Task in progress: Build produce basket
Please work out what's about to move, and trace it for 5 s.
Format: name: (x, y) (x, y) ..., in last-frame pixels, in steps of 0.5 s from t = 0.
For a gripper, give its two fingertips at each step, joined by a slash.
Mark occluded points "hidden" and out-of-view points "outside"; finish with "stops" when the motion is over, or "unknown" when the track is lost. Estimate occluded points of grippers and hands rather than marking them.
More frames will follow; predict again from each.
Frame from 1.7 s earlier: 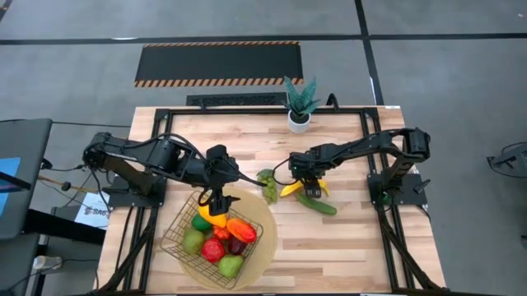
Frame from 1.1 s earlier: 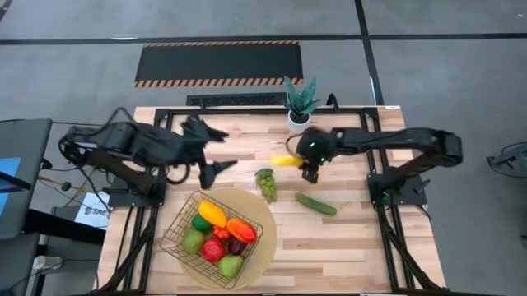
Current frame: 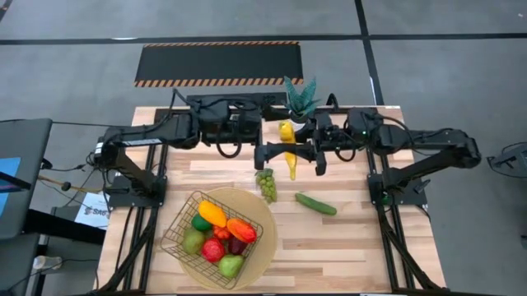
yellow banana: (289, 149) (290, 148) (275, 144) (249, 151) (213, 201) (210, 228) (212, 231) stops
light green pear: (231, 266) (231, 266) (231, 266) (231, 266) (231, 266) (231, 266) (230, 266) (227, 266) (218, 268) stops
robot's left gripper: (293, 117)/(296, 144) (294, 123)/(296, 139) (293, 124)/(295, 132) (253, 131)/(255, 138) (215, 202)/(212, 211) (221, 230)/(213, 236) (213, 226)/(206, 230) (211, 220)/(203, 225) (220, 227)/(208, 235) (231, 218)/(221, 236) (256, 189)/(254, 210)
robot's right gripper: (284, 148)/(283, 139) (285, 147)/(283, 138) (285, 150)/(283, 138) (304, 167)/(299, 152) (315, 171)/(310, 156) (313, 165)/(310, 151) (314, 168)/(310, 154) (315, 170)/(312, 156) (318, 178)/(315, 164) (328, 193)/(329, 180) (320, 210)/(321, 197)

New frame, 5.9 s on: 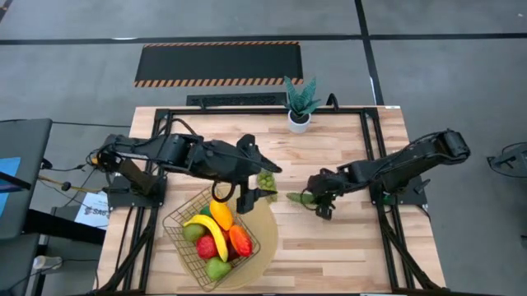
green cucumber: (308, 199) (310, 180) (312, 161) (314, 142) (315, 141) (281, 171) (239, 209) (206, 248) (200, 258) stops
robot's left gripper: (275, 168)/(276, 192) (288, 138)/(290, 164) (309, 123)/(311, 146) (320, 130)/(320, 152) (319, 133)/(320, 142) (313, 135)/(313, 143) (238, 196)/(236, 204) (210, 236)/(202, 243) (205, 249)/(196, 257) (209, 234)/(198, 251) (219, 171)/(223, 190)
robot's right gripper: (312, 204)/(313, 199) (321, 166)/(319, 158) (327, 153)/(325, 144) (317, 154)/(315, 144) (318, 153)/(315, 143) (322, 170)/(317, 153) (326, 180)/(324, 165) (323, 172)/(323, 158) (320, 174)/(320, 160) (301, 180)/(304, 167) (272, 183)/(278, 173)

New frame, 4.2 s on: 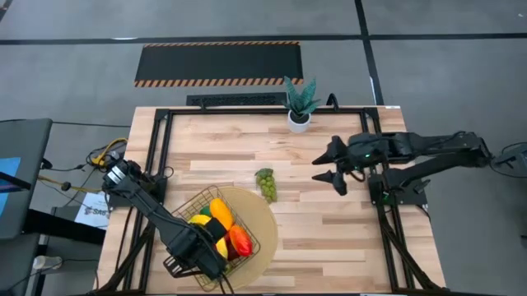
green grape bunch: (267, 185) (267, 185) (266, 185) (263, 184) (263, 179) (266, 160) (275, 144) (287, 137) (290, 137) stops
robot's left gripper: (205, 245)/(193, 256) (218, 209)/(212, 228) (221, 164)/(226, 184) (224, 164)/(229, 183) (226, 158)/(233, 176) (222, 142)/(235, 157) (217, 128)/(231, 134) (252, 114)/(262, 124) (277, 118)/(283, 131) (288, 124)/(292, 135) (291, 128)/(293, 133)
robot's right gripper: (313, 178)/(313, 164) (285, 177)/(290, 166) (267, 185)/(274, 174) (267, 190)/(272, 182) (269, 184)/(269, 184) (273, 161)/(273, 161) (292, 135)/(292, 135) (300, 134)/(300, 134) (300, 135)/(300, 135) (297, 138)/(297, 138) (296, 139)/(296, 138)

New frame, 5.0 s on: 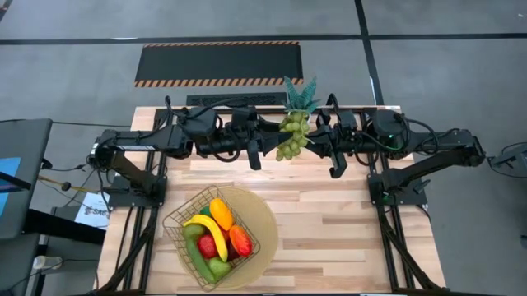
green grape bunch: (293, 136) (292, 136) (271, 140) (226, 186) (218, 199) (211, 212) (204, 225) stops
robot's left gripper: (291, 128)/(293, 133) (292, 130)/(293, 133) (271, 132)/(272, 135) (228, 182)/(229, 185) (212, 202)/(213, 204) (197, 216)/(200, 223) (204, 196)/(207, 212) (173, 131)/(177, 146) (180, 150)/(179, 163) (189, 169)/(185, 182) (199, 185)/(194, 199)
robot's right gripper: (296, 139)/(296, 138) (295, 140)/(295, 137) (303, 152)/(302, 142) (309, 155)/(309, 146) (307, 159)/(307, 151) (308, 161)/(307, 151) (318, 147)/(317, 136) (337, 123)/(338, 112) (320, 137)/(319, 130) (325, 148)/(324, 142) (321, 155)/(321, 148)

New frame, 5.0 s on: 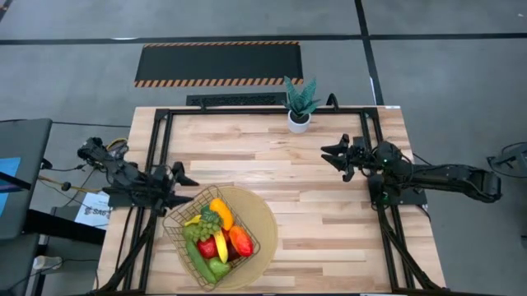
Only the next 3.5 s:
robot's right gripper: (321, 155)/(321, 148) (318, 158)/(318, 151) (317, 162)/(318, 156) (319, 172)/(321, 167) stops

